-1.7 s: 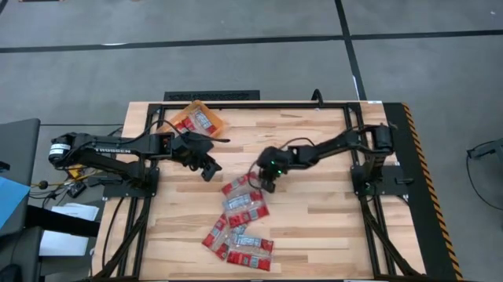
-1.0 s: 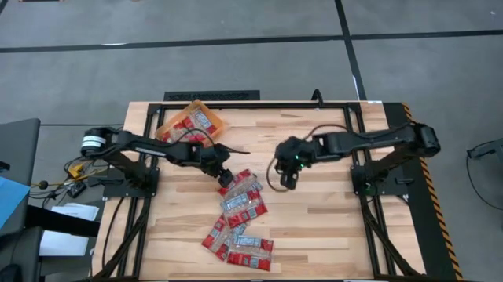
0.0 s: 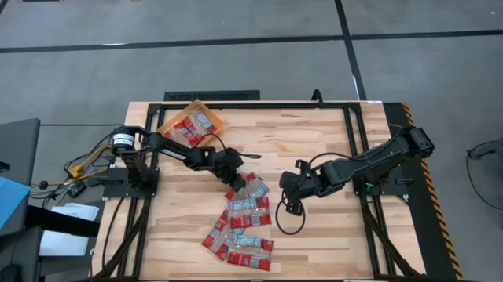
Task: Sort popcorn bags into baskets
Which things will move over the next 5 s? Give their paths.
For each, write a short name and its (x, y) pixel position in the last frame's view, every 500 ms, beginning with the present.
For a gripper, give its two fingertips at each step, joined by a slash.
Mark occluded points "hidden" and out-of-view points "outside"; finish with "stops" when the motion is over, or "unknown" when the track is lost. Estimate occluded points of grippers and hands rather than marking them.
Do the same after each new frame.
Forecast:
red popcorn bag: (247, 190) (242, 172) (226, 143) (209, 128) (196, 121) stops
robot's left gripper: (239, 188)/(240, 188) (244, 172)/(244, 172) (220, 139)/(220, 139) (193, 122)/(194, 122) (189, 120)/(189, 119) (190, 124)/(192, 121) (192, 127)/(199, 120) (200, 131)/(205, 129) (201, 136)/(201, 136) (205, 135)/(206, 135) (226, 173)/(229, 182)

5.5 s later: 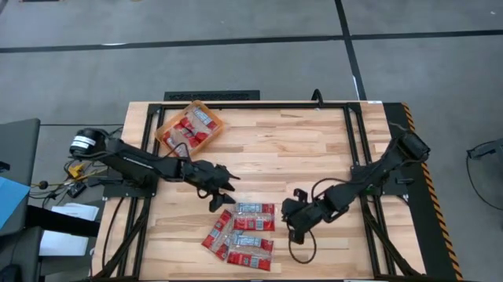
red popcorn bag: (254, 216) (254, 216) (246, 209) (244, 207) (241, 206) (229, 166) (214, 142) (198, 140) (181, 138) stops
robot's left gripper: (236, 191)/(236, 202) (238, 195)/(238, 206) (236, 197)/(237, 207) (235, 202)/(235, 210) (235, 204)/(235, 204) (240, 177)/(240, 177) (195, 133)/(196, 133) (172, 136)/(172, 136) (174, 139)/(175, 139) (175, 137)/(176, 136) (172, 141)/(180, 137)
robot's right gripper: (281, 222)/(282, 219) (273, 236)/(274, 233) (265, 221)/(266, 218) (263, 215)/(264, 213) (260, 211)/(261, 208) (273, 201)/(274, 199) (276, 195)/(277, 192) stops

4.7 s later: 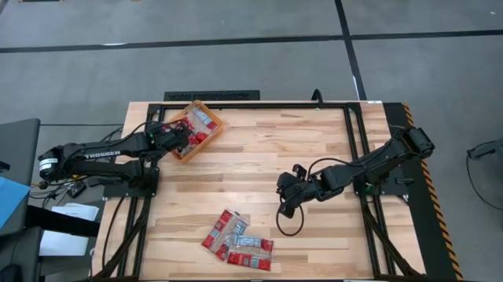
red popcorn bag: (225, 234) (225, 234) (225, 234) (225, 234) (225, 234) (225, 234) (225, 234) (226, 238) (230, 233) (236, 220) (242, 208)
robot's left gripper: (176, 137)/(179, 134) (170, 143)/(179, 140) (176, 142)/(183, 141) (177, 146)/(177, 146) (178, 147)/(179, 147) (204, 169)/(211, 174) (209, 202)/(216, 210) (218, 218)/(225, 227) (224, 229)/(226, 230) (234, 211)/(234, 211) (237, 182)/(237, 182)
robot's right gripper: (276, 193)/(277, 190) (276, 192)/(277, 189) (277, 192)/(278, 189) (277, 192)/(278, 189) (277, 192)/(278, 189) (277, 195)/(278, 193) (277, 199)/(278, 196) (278, 203)/(279, 200) (277, 203)/(278, 201) (278, 205)/(279, 202) (275, 200)/(276, 198)

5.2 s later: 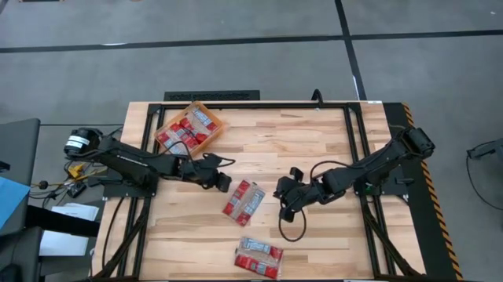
red popcorn bag: (244, 203) (244, 203) (244, 202) (239, 195) (225, 169) (211, 143) (200, 123) stops
robot's left gripper: (232, 181)/(232, 181) (224, 185)/(230, 189) (235, 199)/(241, 202) (242, 200)/(243, 201) (249, 176)/(249, 176) (211, 124)/(211, 124) (201, 118)/(201, 118) (197, 120)/(199, 117) (191, 118)/(198, 112) (192, 122)/(200, 117) (207, 147)/(215, 146)
robot's right gripper: (274, 198)/(274, 195) (260, 210)/(260, 210) (256, 208)/(257, 206) (253, 203)/(254, 202) (267, 190)/(267, 189) (277, 176)/(277, 175) (275, 182)/(276, 181) (275, 182)/(276, 181) (275, 182)/(276, 181) (278, 192)/(278, 190) (271, 249)/(271, 248)

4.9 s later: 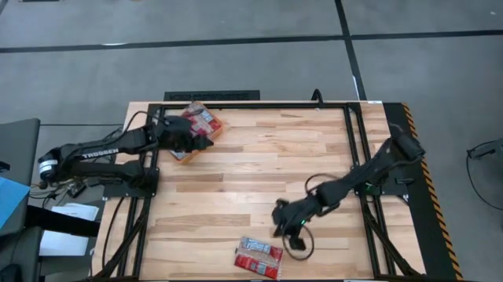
red popcorn bag: (259, 258) (259, 258) (255, 240) (252, 200) (251, 191) (251, 191) (248, 195) (254, 196) stops
robot's left gripper: (206, 143)/(213, 142) (209, 156)/(216, 157) (209, 165)/(216, 167) (212, 163)/(218, 165) (230, 167)/(237, 170) (238, 178)/(245, 183) (242, 189)/(247, 194) (245, 192)/(250, 196) (247, 192)/(247, 192) (247, 190)/(248, 190) (243, 194)/(248, 197)
robot's right gripper: (276, 238)/(275, 237) (264, 264)/(264, 263) (254, 234)/(254, 233) (250, 201)/(250, 201) (266, 201)/(266, 201) (267, 198)/(267, 198) (264, 189)/(264, 189) (260, 186)/(261, 185) (260, 185)/(260, 183) (270, 193)/(270, 193) (268, 195)/(268, 195)

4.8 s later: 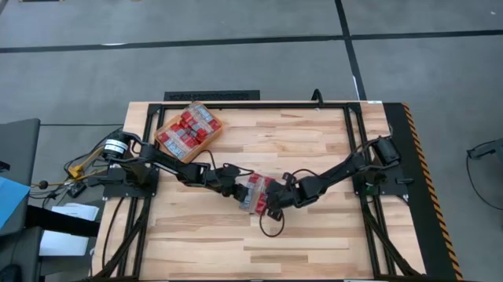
red popcorn bag: (257, 195) (252, 193) (249, 193) (251, 195) (212, 149) (173, 136) (176, 138) stops
robot's left gripper: (246, 192)/(249, 194) (244, 195)/(251, 197) (248, 195)/(252, 196) (252, 197)/(253, 197) (221, 153)/(221, 153) (183, 139)/(183, 138) (177, 137)/(181, 134) (178, 143)/(186, 138) (213, 126)/(214, 126) (208, 130)/(208, 133) (201, 139)/(202, 144)
robot's right gripper: (270, 197)/(270, 197) (265, 195)/(266, 194) (262, 194)/(262, 193) (271, 191)/(272, 190) (288, 176)/(289, 175) (286, 180)/(286, 180) (286, 181)/(287, 179) (288, 185)/(289, 183) (297, 162)/(297, 161) (338, 133)/(338, 131) (351, 135)/(351, 134)

